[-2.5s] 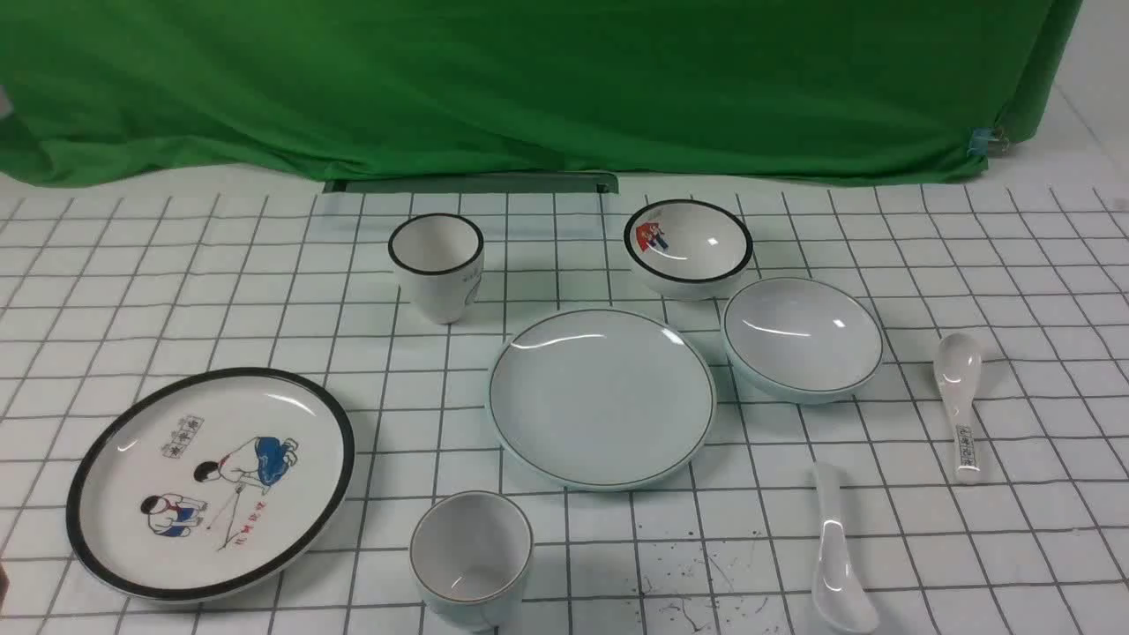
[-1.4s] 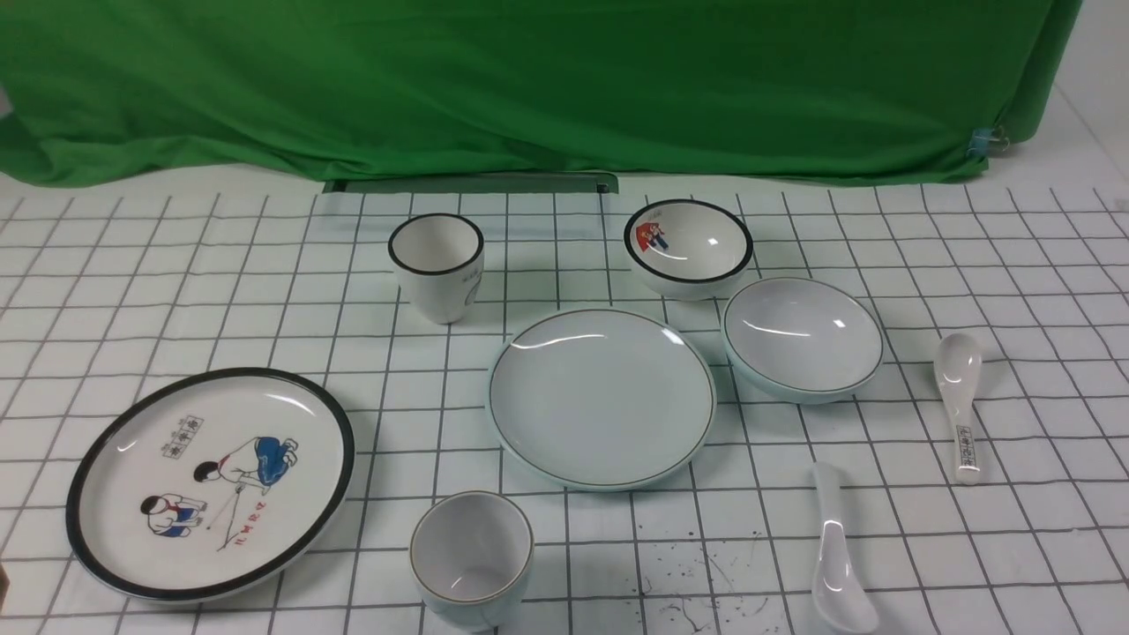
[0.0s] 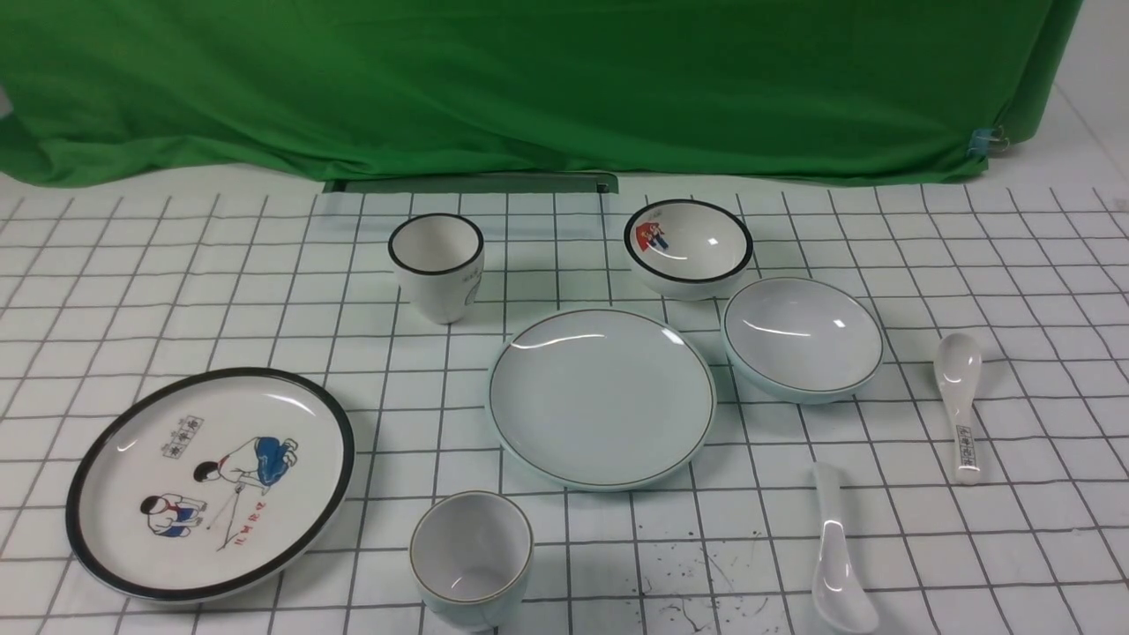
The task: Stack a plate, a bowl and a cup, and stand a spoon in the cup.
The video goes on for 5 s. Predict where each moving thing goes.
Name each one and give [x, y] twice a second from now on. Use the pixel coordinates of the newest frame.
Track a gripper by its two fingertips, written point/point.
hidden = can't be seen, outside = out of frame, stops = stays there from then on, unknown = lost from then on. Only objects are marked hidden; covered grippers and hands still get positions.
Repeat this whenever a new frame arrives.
pale blue bowl: [803, 340] [803, 340] [803, 340] [803, 340] [803, 340] [758, 348] [683, 362] [608, 375] [596, 376] stops
pale blue cup: [471, 561] [471, 561] [471, 561] [471, 561] [471, 561] [471, 561] [471, 561] [471, 561] [471, 561] [471, 561] [477, 530]
robot's left gripper: outside [6, 456]/[8, 455] [244, 475]/[246, 476] [414, 342]/[415, 343] [430, 307]/[431, 307] [441, 288]/[442, 289] [432, 290]/[433, 291] [325, 220]/[326, 221] [321, 279]/[324, 281] [389, 446]/[454, 483] [424, 519]/[447, 533]
robot's right gripper: outside outside [1078, 414]/[1079, 413] [950, 331]/[951, 331] [874, 289]/[904, 280] [833, 337]/[850, 331] [838, 222]/[845, 219] [650, 337]/[657, 334] [643, 347]/[666, 338] [820, 275]/[861, 237] [873, 244]/[906, 212]

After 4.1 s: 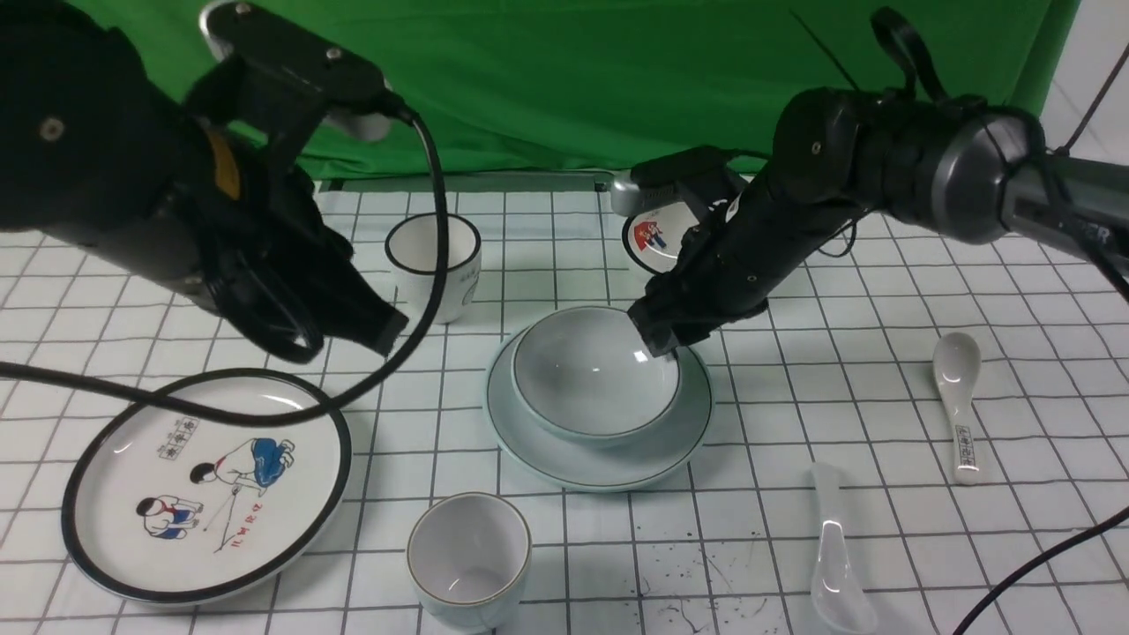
pale blue cup: [471, 561] [471, 561] [482, 499] [535, 380] [592, 345] [599, 352] stops
plain white ceramic spoon: [840, 554] [840, 554] [840, 554] [840, 554] [840, 554] [840, 554] [840, 554] [844, 555] [789, 447] [679, 264] [605, 228]
robot's left gripper: [334, 302]/[340, 306] [393, 458]/[465, 499] [430, 523]/[436, 527] [517, 325]/[521, 327] [568, 333]/[572, 335] [542, 249]/[591, 278] [415, 90]/[441, 104] [323, 302]/[323, 302] [336, 279]/[336, 279] [332, 313]/[333, 313] [308, 364]/[309, 365]
robot's right gripper: [649, 342]/[685, 325] [850, 265]/[890, 227] [875, 244]/[907, 213] [922, 193]/[960, 159] [949, 197]/[988, 161] [1012, 334]/[1056, 312] [834, 462]/[901, 437] [783, 503]/[844, 482] [804, 445]/[825, 437] [691, 129]/[715, 121] [570, 181]/[593, 171]

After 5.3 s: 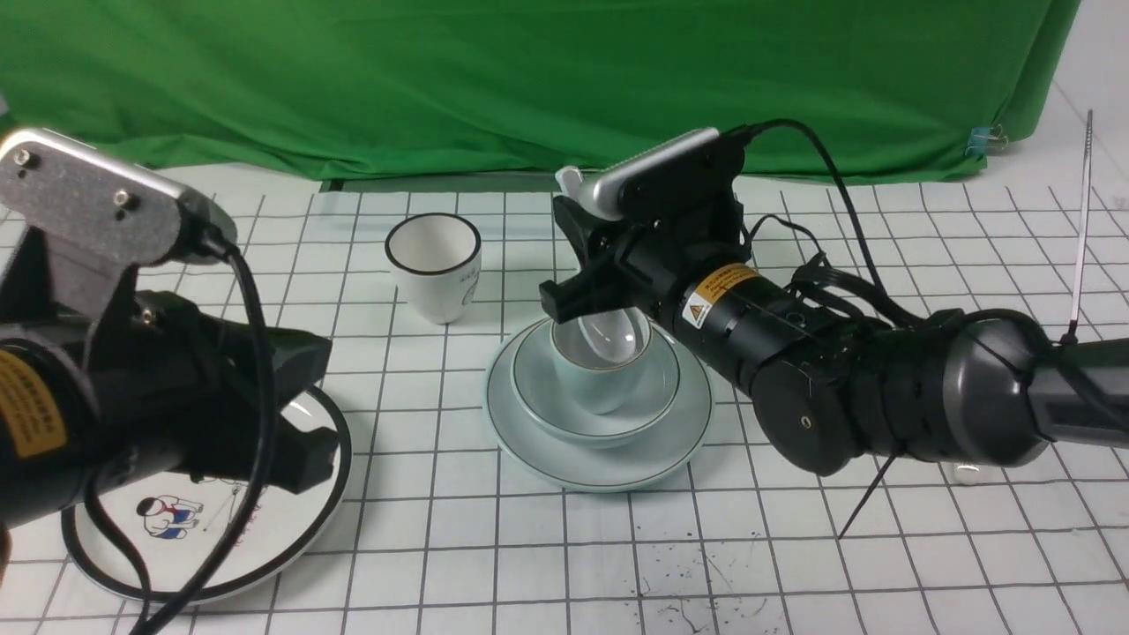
plain white ceramic spoon: [596, 272] [589, 305] stops
robot's left gripper: [312, 351]/[313, 352] [232, 378]/[234, 379] [38, 506]/[39, 506] [29, 505]/[30, 506] [28, 505]/[30, 506] [28, 505]/[30, 506] [28, 505]/[30, 506] [28, 505]/[30, 506] [22, 501]/[24, 502] outside [16, 574]/[18, 574]
robot's right gripper: [565, 208]/[590, 196] [603, 129]/[622, 119] [827, 122]/[829, 121] [1064, 158]/[1072, 151] [1070, 193]/[1073, 190] outside outside outside outside outside outside

